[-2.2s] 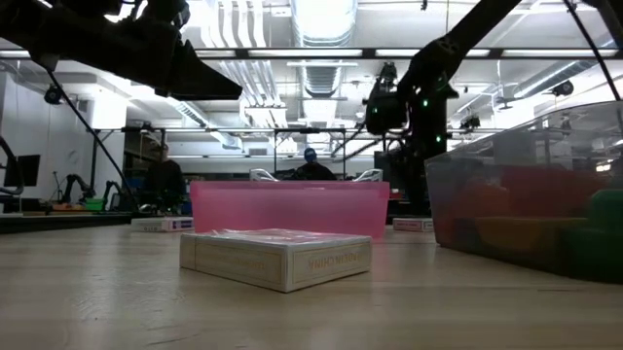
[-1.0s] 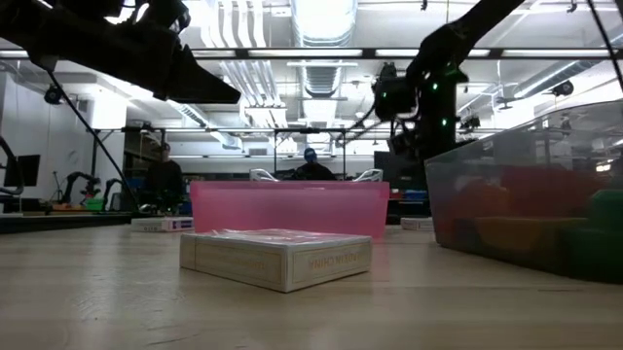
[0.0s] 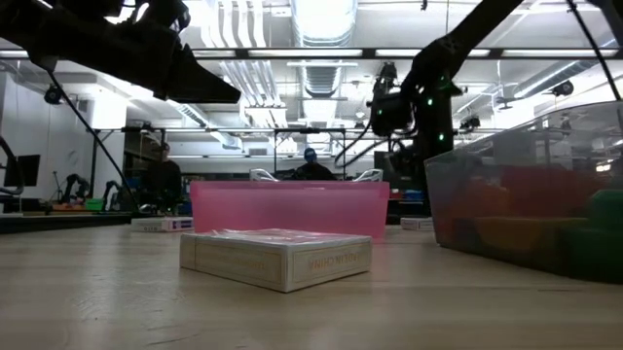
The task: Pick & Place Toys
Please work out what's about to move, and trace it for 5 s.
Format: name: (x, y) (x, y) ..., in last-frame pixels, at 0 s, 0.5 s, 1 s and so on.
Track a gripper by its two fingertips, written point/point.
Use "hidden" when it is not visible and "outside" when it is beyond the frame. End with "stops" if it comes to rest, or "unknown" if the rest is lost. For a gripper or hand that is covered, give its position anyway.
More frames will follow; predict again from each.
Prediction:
red and white card box: (421, 224) (416, 223) (411, 222) (415, 211) (405, 160) (361, 126) (329, 165) (321, 194) (313, 223) (311, 228) (311, 228)
robot's right gripper: (448, 221)/(431, 213) (446, 239)/(429, 231) (432, 230)/(423, 224) (441, 222)/(432, 217) (422, 165)/(417, 167) (365, 125)/(358, 134) (343, 178)/(336, 180) (331, 175)/(327, 178) (278, 95)/(273, 111) (288, 49)/(278, 68) (359, 44)/(344, 62)

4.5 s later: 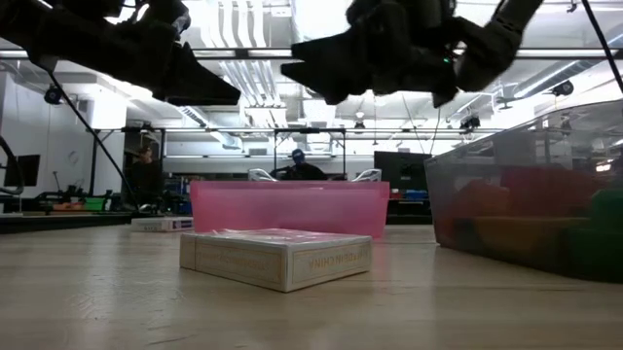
blue and white card box: (163, 225) (163, 225) (163, 225) (163, 225) (163, 225) (163, 225) (163, 225) (159, 224) (154, 224) (150, 224) (147, 224)
robot's left gripper: (237, 101)/(238, 96) (237, 101)/(240, 94) (233, 110)/(239, 101) (213, 143)/(226, 138) (189, 163)/(207, 164) (178, 192)/(199, 196) (174, 214)/(197, 224) (170, 205)/(190, 219) (162, 208)/(186, 221) (140, 208)/(164, 225) (132, 218)/(157, 235)
robot's right gripper: (291, 49)/(281, 68) (365, 46)/(349, 65) (428, 58)/(411, 74) (439, 46)/(422, 64) (437, 54)/(420, 70) stops

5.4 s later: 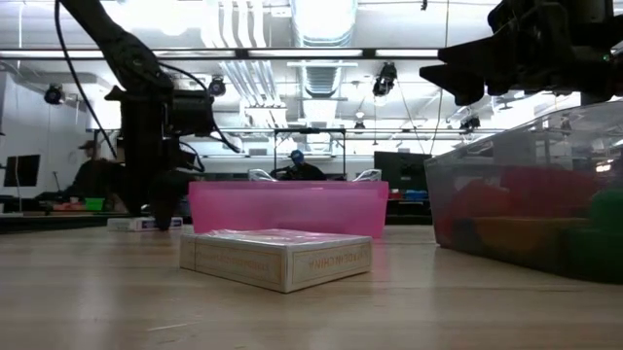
blue and white card box: (145, 224) (147, 224) (148, 224) (151, 219) (158, 207) (165, 195) (193, 187) (235, 180) (277, 173) (272, 202) (268, 220)
robot's left gripper: (134, 223)/(159, 237) (138, 225)/(165, 237) (140, 222)/(162, 235) (137, 232)/(163, 240) (143, 230)/(162, 235) (154, 208)/(172, 207) (200, 176)/(214, 170) (249, 146)/(258, 135) (282, 177)/(292, 170) (285, 204)/(295, 202) (294, 194)/(303, 190)

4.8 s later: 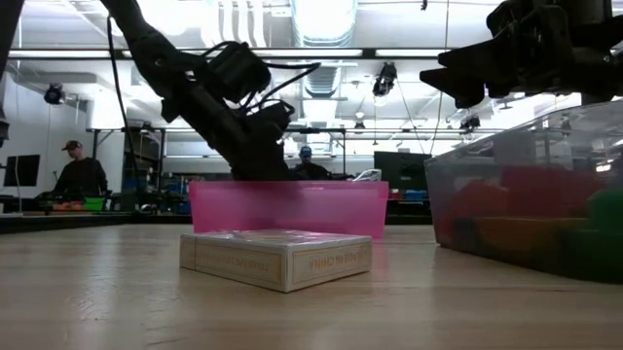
robot's left gripper: (290, 200)/(300, 197) (301, 162)/(308, 155) (279, 87)/(274, 68) (217, 105)/(200, 83) (206, 123)/(186, 106) (205, 128)/(185, 112) (205, 129)/(186, 114) (204, 131)/(185, 116) (201, 139)/(182, 125) stops
robot's right gripper: (437, 58)/(419, 76) (432, 70)/(416, 86) (422, 77)/(407, 92) (401, 86)/(389, 100) (359, 65)/(340, 94) (326, 121)/(306, 154) (309, 179)/(301, 194) (295, 172)/(305, 216) (260, 215)/(310, 235) (225, 264)/(290, 271) (233, 323)/(296, 304)

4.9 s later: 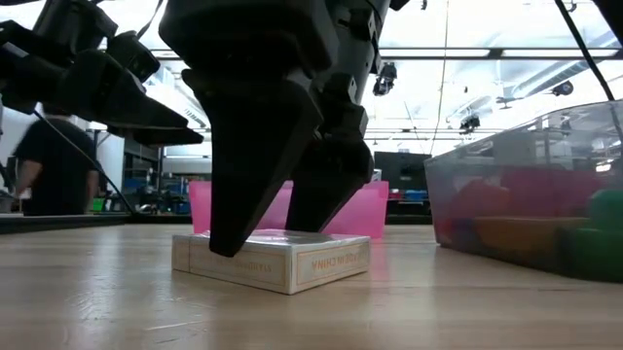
white card box with orange lettering: (272, 260) (265, 257) (259, 255) (255, 251) (251, 248) (251, 248) (251, 248) (233, 232) (182, 188) (69, 95) (17, 61)
robot's right gripper: (232, 315)/(295, 300) (248, 320)/(298, 300) (245, 294)/(283, 280) (233, 182)/(256, 185) (255, 186)/(271, 194) (255, 205)/(284, 215) (271, 309)/(296, 284) (263, 277)/(283, 262) (209, 204)/(235, 208) (34, 78)/(96, 115) outside

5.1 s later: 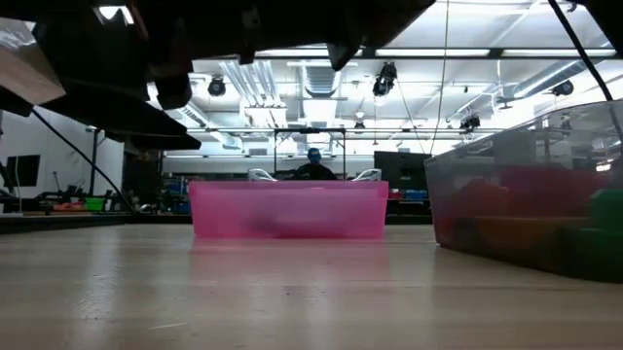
white card box with orange lettering: (8, 58) (15, 21) (136, 39) (227, 85) (290, 131) (312, 177) (315, 211) (313, 224) stops
robot's left gripper: (200, 146)/(184, 134) (199, 146)/(183, 135) (198, 149)/(182, 138) (198, 149)/(182, 137) (198, 149)/(182, 138) (198, 149)/(182, 138) (198, 149)/(182, 138) (197, 151)/(181, 140) (194, 153)/(177, 143) stops
robot's right gripper: outside/(8, 47) outside/(2, 2) outside/(137, 45) (258, 68)/(268, 89) (294, 150)/(305, 155) (320, 191)/(331, 192) (321, 193)/(334, 195) (268, 95)/(278, 109) (263, 37)/(269, 54) outside/(328, 17) outside/(407, 16)

